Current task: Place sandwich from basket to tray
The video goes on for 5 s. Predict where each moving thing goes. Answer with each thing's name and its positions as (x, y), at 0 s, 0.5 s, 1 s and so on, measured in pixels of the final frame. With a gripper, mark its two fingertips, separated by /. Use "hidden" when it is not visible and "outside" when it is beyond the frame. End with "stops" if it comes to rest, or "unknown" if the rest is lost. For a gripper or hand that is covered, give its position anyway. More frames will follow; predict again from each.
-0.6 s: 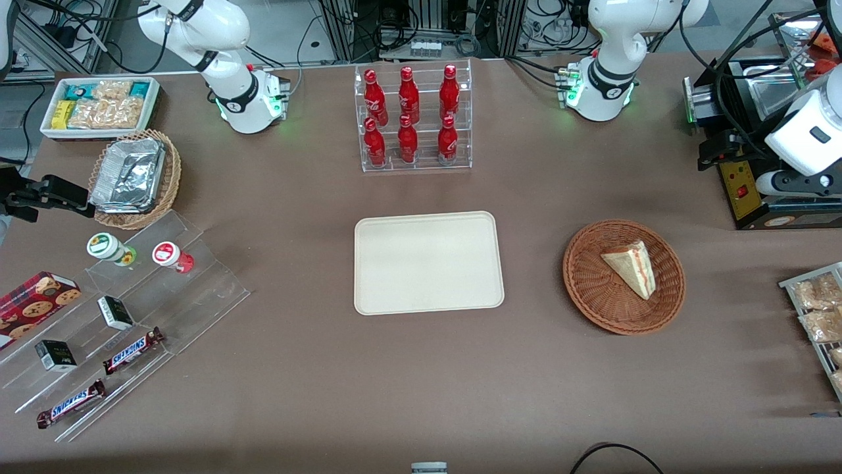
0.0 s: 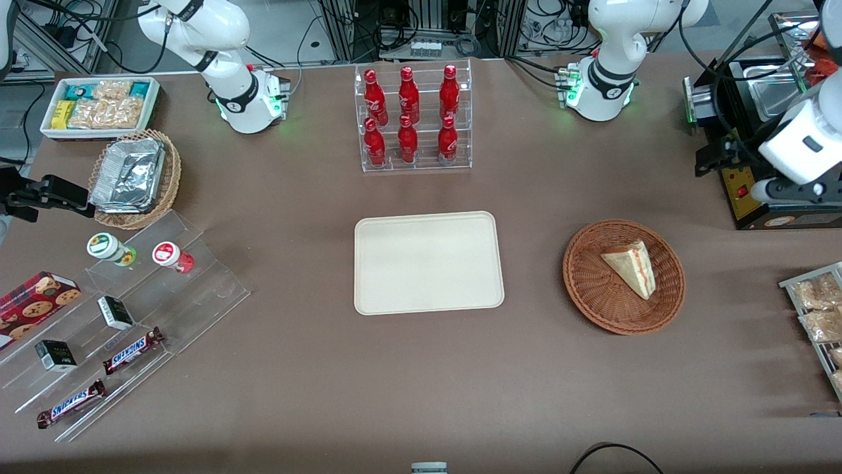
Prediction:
triangular sandwich: (633, 267) (633, 267) (633, 267) (633, 267) (633, 267) (633, 267) (633, 267) (634, 267) (616, 267) (568, 266) (521, 265)
gripper: (699, 171)/(752, 173) (675, 214)/(723, 217) (652, 239)/(695, 239) (634, 251)/(673, 246) (629, 259)/(661, 242) (624, 260)/(655, 243) (620, 261)/(650, 244) (620, 258)/(642, 245) (632, 251)/(640, 246) (594, 245)/(600, 244) (518, 238)/(524, 237)

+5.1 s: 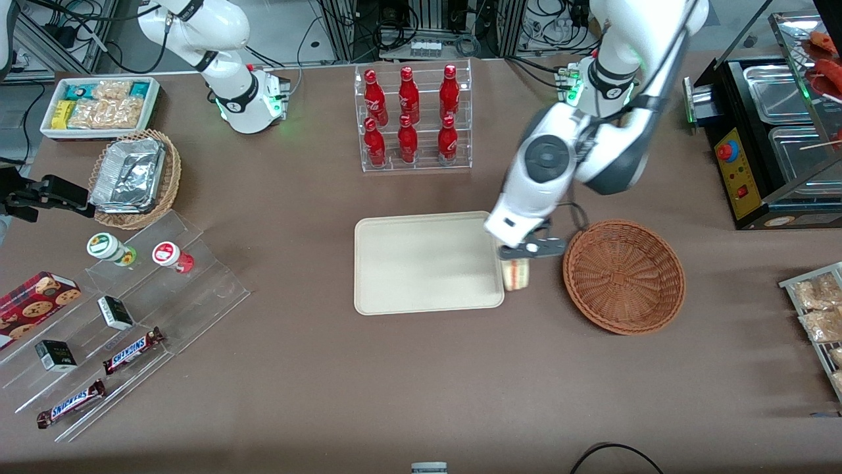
triangular sandwich: (516, 265) (473, 263) (439, 262) (439, 264) stops
gripper: (510, 237)/(516, 236) (457, 235)/(463, 234) (432, 240)/(438, 240) (435, 246)/(441, 245) (435, 245)/(440, 244) (431, 248)/(436, 248) (425, 250)/(441, 248) (412, 246)/(448, 242) (417, 228)/(458, 223) (481, 240)/(526, 240) (556, 237)/(604, 239)

